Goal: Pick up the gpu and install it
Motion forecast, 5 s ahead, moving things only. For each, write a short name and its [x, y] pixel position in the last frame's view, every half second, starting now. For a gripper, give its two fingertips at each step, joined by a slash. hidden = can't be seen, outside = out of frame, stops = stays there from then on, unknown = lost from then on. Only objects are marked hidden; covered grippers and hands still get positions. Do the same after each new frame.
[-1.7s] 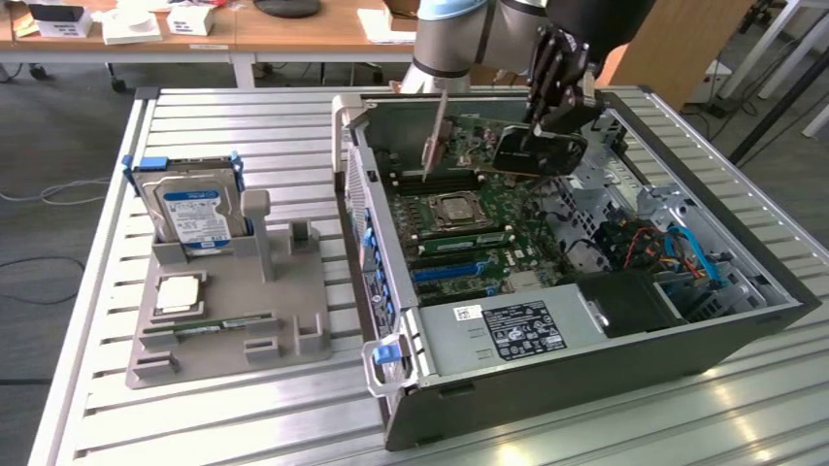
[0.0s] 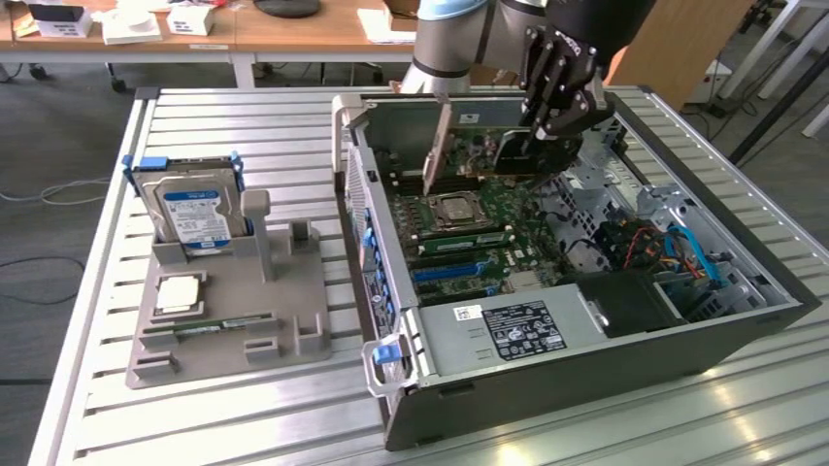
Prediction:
graphics card with metal bracket: [503, 150] [503, 152] [503, 153] [503, 154] [502, 155] [502, 158] [499, 163] [496, 170] [493, 176] [490, 183] [487, 189]
gripper: [522, 140]/[528, 151] [522, 141]/[528, 152] [521, 142]/[528, 153] [521, 143]/[528, 155] [521, 144]/[528, 155] [521, 145]/[527, 156] [518, 151]/[525, 162] [516, 158]/[522, 169] [513, 165]/[520, 176] [511, 171]/[517, 183] [509, 178]/[515, 189]

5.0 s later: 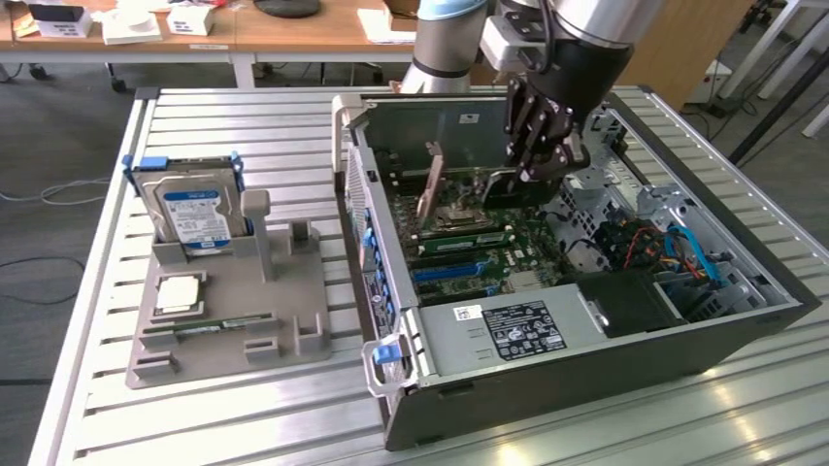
graphics card with metal bracket: [487, 189] [484, 195] [482, 202] [479, 207] [477, 213] [475, 217] [474, 222] [472, 226] [470, 229] stops
gripper: [509, 178]/[515, 189] [506, 184]/[512, 195] [504, 190]/[509, 201] [501, 196]/[507, 207] [499, 202]/[504, 213] [496, 207]/[502, 218] [494, 212]/[499, 223] [492, 217]/[497, 228] [492, 218]/[497, 229] [490, 223]/[495, 234] [489, 224]/[494, 235]

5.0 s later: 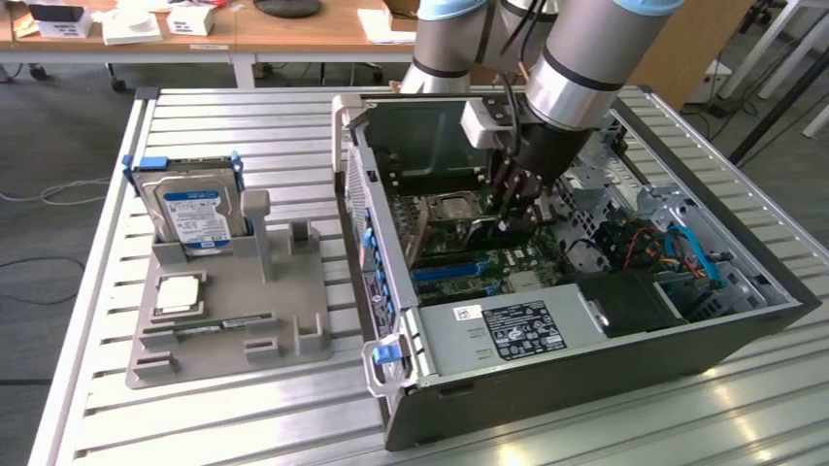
graphics card with metal bracket: [468, 233] [462, 235] [459, 237] [457, 239] stops
gripper: [489, 224]/[494, 235] [483, 226]/[487, 237] [480, 226]/[485, 238] [478, 231]/[483, 242] stops

